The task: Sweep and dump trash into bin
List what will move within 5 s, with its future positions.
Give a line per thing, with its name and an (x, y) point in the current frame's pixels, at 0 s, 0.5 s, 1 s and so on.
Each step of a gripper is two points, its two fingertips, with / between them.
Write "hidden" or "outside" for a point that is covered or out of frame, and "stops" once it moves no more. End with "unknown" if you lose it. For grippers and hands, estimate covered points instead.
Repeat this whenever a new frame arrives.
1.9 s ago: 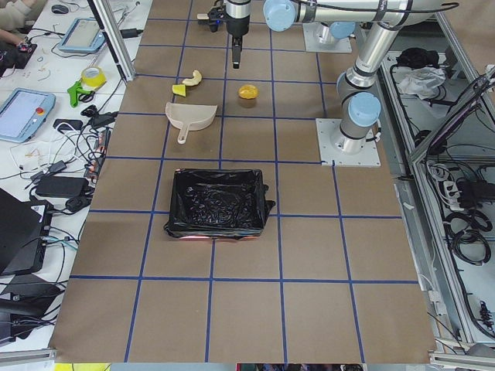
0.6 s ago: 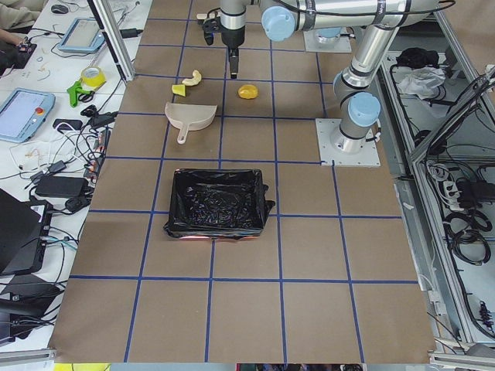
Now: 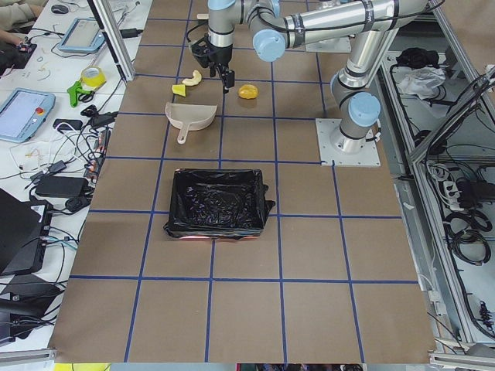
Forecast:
beige hand brush with black bristles: (217, 17) (217, 17) (216, 17) (216, 17) (216, 18) (217, 18) (220, 19) (222, 19) (220, 15) (215, 22) (209, 34)
robot's left gripper: (225, 93)/(213, 79) (228, 104)/(208, 97) (215, 115)/(194, 111) (202, 122)/(181, 118) (195, 129)/(174, 125) (194, 134)/(174, 130) (192, 135)/(173, 130) (186, 135)/(179, 133) stops
robot's right gripper: (237, 17)/(233, 9) (239, 19)/(236, 11) (238, 17)/(237, 14) (236, 13)/(236, 12) (236, 13)/(236, 13) (238, 16)/(237, 14) (239, 18)/(238, 13) (239, 18)/(238, 14) (237, 14)/(237, 12) (231, 15)/(230, 12) (227, 34)/(227, 31)

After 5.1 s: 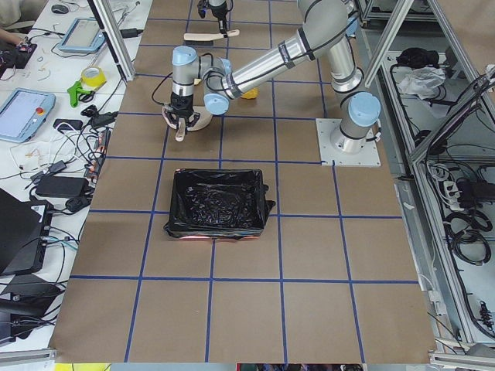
beige dustpan: (187, 119) (187, 119) (187, 119) (187, 119) (187, 119) (187, 118) (187, 118) (192, 117) (205, 116) (218, 116) (230, 116)
beige hand brush with black bristles: (208, 37) (203, 52) (199, 68) (197, 81) (199, 92) (200, 88) (200, 82) (211, 70) (238, 46) (254, 57) (268, 68)
yellow sponge piece: hidden hidden (175, 92) (174, 96) (173, 105) (173, 107) (173, 109) (178, 110) (191, 109) (204, 109) (217, 110)
pale curved croissant: hidden hidden (191, 90) (191, 94) (190, 104) (192, 108) (195, 111) (201, 112) (214, 111) (227, 111) (239, 111)
robot's left gripper: (186, 134)/(178, 133) (186, 134)/(178, 133) (185, 134)/(178, 132) (185, 134)/(178, 133) (185, 134)/(178, 133) (185, 134)/(178, 133) (185, 133)/(178, 132) (188, 131)/(180, 130) (202, 130)/(195, 129) (220, 129)/(213, 128) (231, 130)/(224, 129)
robot's right gripper: (225, 40)/(225, 36) (217, 60)/(217, 57) (217, 70)/(216, 67) (214, 82)/(214, 79) (218, 91)/(218, 88) (226, 99)/(225, 96) (226, 91)/(225, 88) (229, 61)/(229, 58) (255, 44)/(256, 40) (277, 51)/(278, 47) (291, 63)/(292, 59)

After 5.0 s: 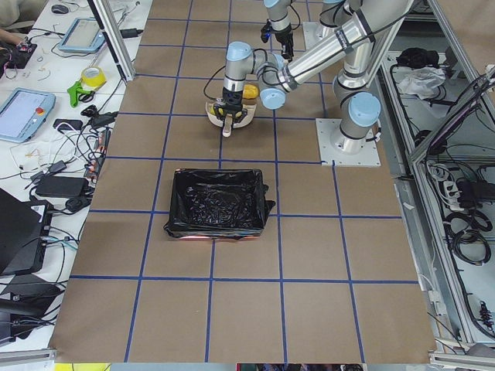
beige dustpan: (230, 116) (233, 116) (236, 116) (237, 116) (237, 116) (237, 116) (236, 113) (233, 105) (222, 95) (219, 103) (225, 134)
beige hand brush with black bristles: (268, 67) (263, 75) (258, 83) (247, 93) (241, 97) (240, 91) (235, 73) (225, 42) (215, 22) (210, 11) (212, 13)
yellow sponge piece: (217, 110) (219, 109) (222, 109) (224, 109) (223, 109) (223, 109) (222, 106) (221, 99) (208, 89) (201, 83) hidden
pale curved croissant: (239, 111) (242, 111) (245, 111) (246, 111) (246, 112) (245, 112) (243, 110) (240, 103) (229, 94) (226, 104) (234, 138)
orange-yellow bun: (248, 92) (248, 93) (248, 94) hidden hidden hidden hidden hidden hidden (225, 96) (232, 128)
robot's left gripper: (231, 130)/(223, 129) (237, 131)/(230, 129) (239, 131)/(232, 130) (239, 131)/(232, 130) (238, 130)/(231, 129) (237, 130)/(230, 129) (237, 129)/(230, 128) (234, 120)/(227, 119) (223, 107)/(215, 107) (215, 125)/(206, 124) (217, 157)/(208, 155)
robot's right gripper: (291, 62)/(292, 59) (293, 73)/(294, 70) (286, 84)/(288, 80) (276, 95)/(277, 92) (269, 102)/(270, 98) (266, 96)/(266, 93) (258, 74)/(258, 70) (243, 41)/(243, 37) (230, 19)/(230, 16) (226, 7)/(226, 4) (229, 8)/(229, 5)

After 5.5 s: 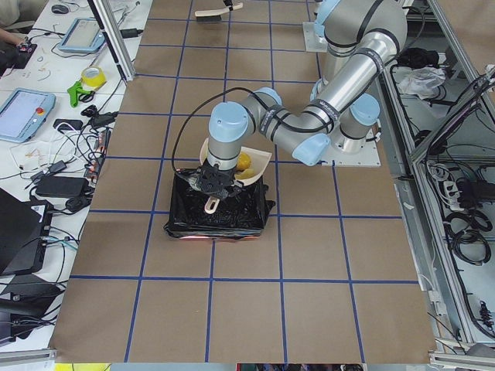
beige dustpan: (232, 168) (229, 193) (223, 209) (214, 209) (213, 212) (211, 215) (200, 202) (199, 190) (203, 178) (205, 156) (207, 131)
pale curved croissant: (243, 174) (236, 198) (229, 210) (223, 201) (232, 200) (241, 199) stops
orange-yellow bun: (240, 161) (234, 185) (229, 196) (227, 184) hidden hidden hidden hidden (210, 200) stops
robot's left gripper: (221, 199)/(212, 195) (211, 228)/(202, 223) (194, 228)/(185, 222) (185, 217)/(176, 211) (183, 219)/(176, 214) (179, 217)/(171, 211) (167, 198)/(161, 193) (157, 180)/(150, 175) (165, 175)/(159, 170) (186, 154)/(178, 150) (199, 139)/(190, 137)
robot's right gripper: (231, 11)/(231, 8) (232, 12)/(232, 10) (233, 14)/(233, 12) (234, 15)/(234, 13) (233, 17)/(233, 12) (232, 16)/(232, 9) outside outside outside outside outside

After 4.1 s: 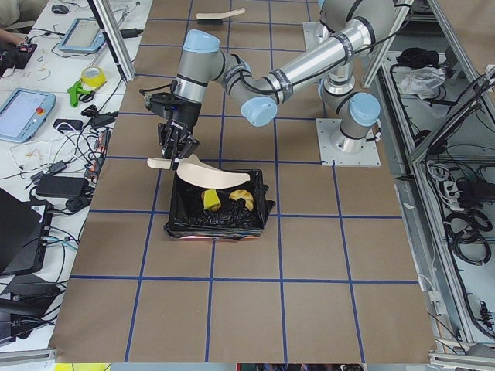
beige dustpan: (204, 174) (206, 149) (208, 124) (199, 114) (194, 113) (191, 115) stops
robot's left gripper: (172, 170)/(165, 165) (192, 148)/(184, 145) (199, 137)/(190, 136) (192, 134)/(183, 133) (185, 133)/(177, 132) stops

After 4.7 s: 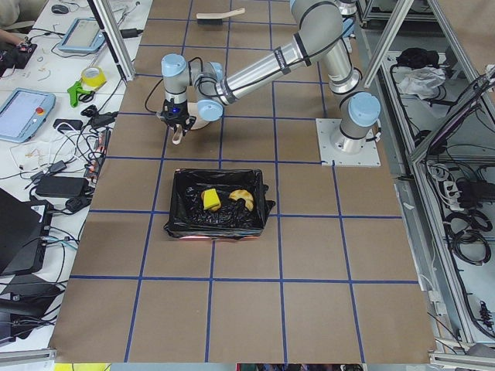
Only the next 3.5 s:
robot's left gripper: (184, 135)/(177, 134) (184, 135)/(176, 134) (187, 133)/(173, 131) (184, 119)/(169, 114) (187, 104)/(171, 91) (200, 85)/(190, 68) (212, 80)/(209, 62) (224, 72)/(223, 55)

